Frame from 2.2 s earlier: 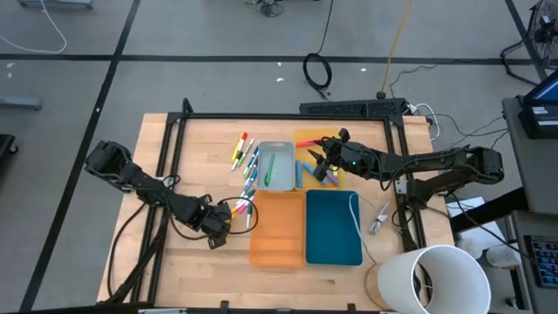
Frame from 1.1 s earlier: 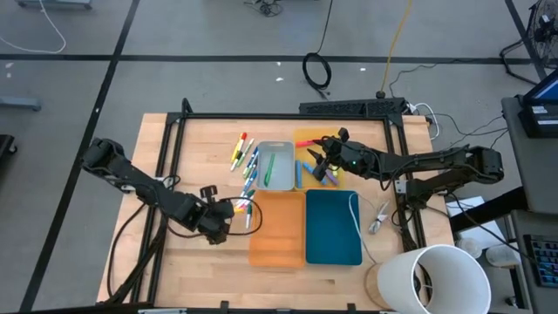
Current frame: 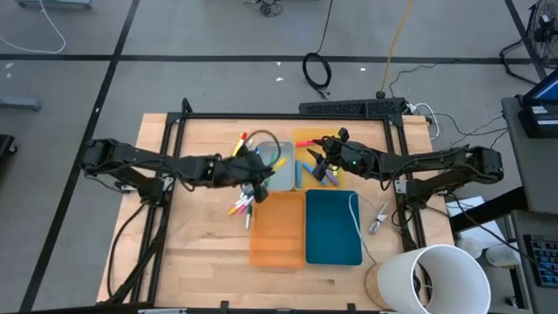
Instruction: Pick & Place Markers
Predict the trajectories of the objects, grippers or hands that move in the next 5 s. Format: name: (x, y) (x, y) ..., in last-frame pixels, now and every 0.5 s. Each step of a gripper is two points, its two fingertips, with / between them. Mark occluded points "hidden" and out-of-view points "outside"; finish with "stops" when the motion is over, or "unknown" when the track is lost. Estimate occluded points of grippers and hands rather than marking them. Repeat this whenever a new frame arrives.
yellow marker: (275, 168) (278, 153) (281, 158) (281, 169) stops
robot's left gripper: (274, 169)/(275, 170) (277, 154)/(278, 155) (278, 159)/(280, 161) (271, 158)/(274, 162) (231, 142)/(236, 146) (228, 145)/(237, 151) (228, 149)/(237, 155) (227, 152)/(235, 157) (230, 156)/(232, 157) (229, 154)/(231, 155) (233, 147)/(234, 148)

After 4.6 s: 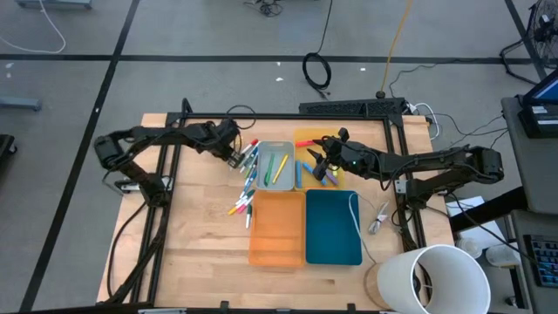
yellow marker: (234, 147) (241, 142) (269, 153) (278, 157) (278, 157) (280, 167) stops
robot's left gripper: (228, 152)/(230, 153) (236, 150)/(238, 151) (264, 161)/(265, 163) (273, 164)/(275, 166) (273, 164)/(275, 166) (271, 164)/(277, 174) (228, 148)/(237, 158) (227, 154)/(235, 162) (229, 161)/(236, 169) (231, 164)/(237, 172) (232, 170)/(233, 171)

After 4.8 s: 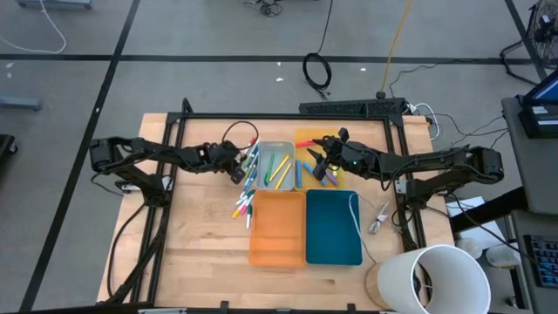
white marker with black cap: (248, 160) (251, 166) (254, 172) (259, 176) (262, 177) (262, 177) (262, 177) (266, 174) (286, 180) (310, 204) (318, 216)
robot's left gripper: (232, 169)/(234, 171) (233, 166)/(234, 168) (257, 170)/(257, 172) (267, 176)/(267, 178) (267, 175)/(267, 178) (267, 176)/(267, 179) (267, 177)/(267, 179) (267, 176)/(267, 180) (256, 160)/(260, 174) (250, 162)/(254, 175) (250, 162)/(254, 175)
robot's right gripper: (308, 148)/(312, 142) (308, 148)/(312, 142) (294, 162)/(296, 154) (277, 179)/(277, 163) (260, 184)/(260, 169) (259, 183)/(259, 172) (263, 180)/(262, 175) (263, 178)/(263, 177) (280, 176)/(280, 174) (316, 210)/(315, 208) (329, 232)/(329, 231)

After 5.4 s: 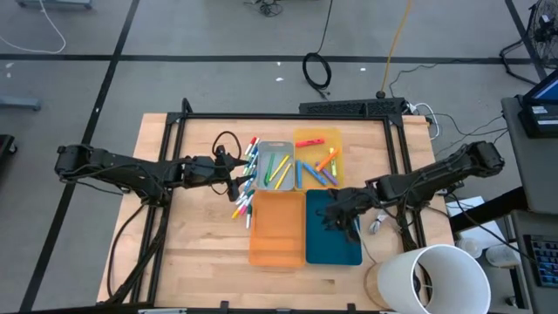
white marker with red cap: (248, 149) (248, 149) (248, 149) (248, 149) (243, 148) (237, 147) (232, 147) (240, 158) (245, 179) (249, 184) (267, 185)
white marker with black cap: (319, 217) (316, 240) stops
robot's left gripper: (249, 162)/(254, 175) (249, 163)/(254, 175) (239, 146)/(247, 155) (242, 142)/(250, 150) (243, 146)/(251, 153) (241, 153)/(242, 154) (229, 146)/(230, 147) (246, 160)/(247, 162) (251, 182)/(251, 183) (253, 184)/(253, 186) (274, 190)/(274, 191)
robot's right gripper: (324, 230)/(322, 225) (321, 230)/(317, 219) (312, 216)/(308, 205) (310, 211)/(307, 200) (310, 210)/(306, 200) (310, 210)/(306, 200) (310, 210)/(306, 200) (305, 194)/(305, 184) (285, 182)/(285, 172) (262, 191)/(261, 181) (263, 193)/(262, 183)

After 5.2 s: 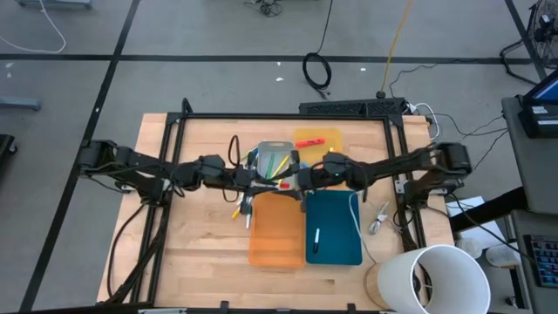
white marker with red cap: (275, 185) (282, 183) (282, 183) (282, 180) (293, 185) (316, 200) (323, 214) (319, 223) stops
robot's left gripper: (278, 185)/(278, 186) (285, 183)/(284, 185) (285, 183)/(284, 185) (285, 181)/(284, 184) (276, 160)/(279, 170) (257, 166)/(261, 181) (256, 165)/(260, 179) (256, 165)/(260, 179) (246, 157)/(253, 168) (242, 155)/(249, 165) (240, 152)/(248, 162)
robot's right gripper: (271, 191)/(270, 181) (286, 190)/(284, 180) (284, 189)/(282, 180) (282, 185)/(282, 183) (286, 181)/(286, 180) (313, 206)/(312, 204) (320, 218)/(319, 216) (321, 220)/(319, 214) (312, 214)/(310, 206) stops

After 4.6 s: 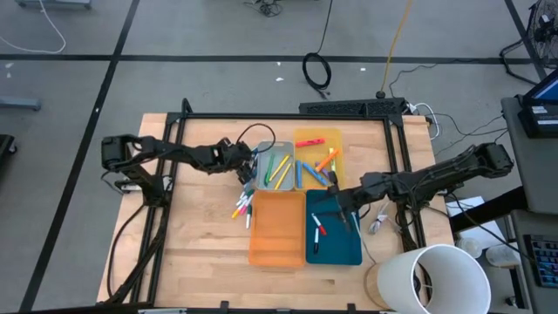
white marker with blue cap: (249, 183) (249, 183) (249, 183) (249, 183) (249, 183) (248, 182) (243, 176) (240, 172) stops
white marker with yellow cap: (242, 207) (242, 207) (242, 207) hidden hidden hidden hidden hidden hidden (208, 199) hidden
robot's left gripper: (242, 154)/(249, 164) (242, 154)/(248, 164) (246, 166)/(250, 177) (244, 190)/(246, 202) (251, 208)/(252, 222) (250, 211)/(252, 225) (243, 207)/(246, 219) (253, 203)/(255, 217) (260, 199)/(260, 200) (263, 203)/(263, 203) (250, 217)/(250, 218)

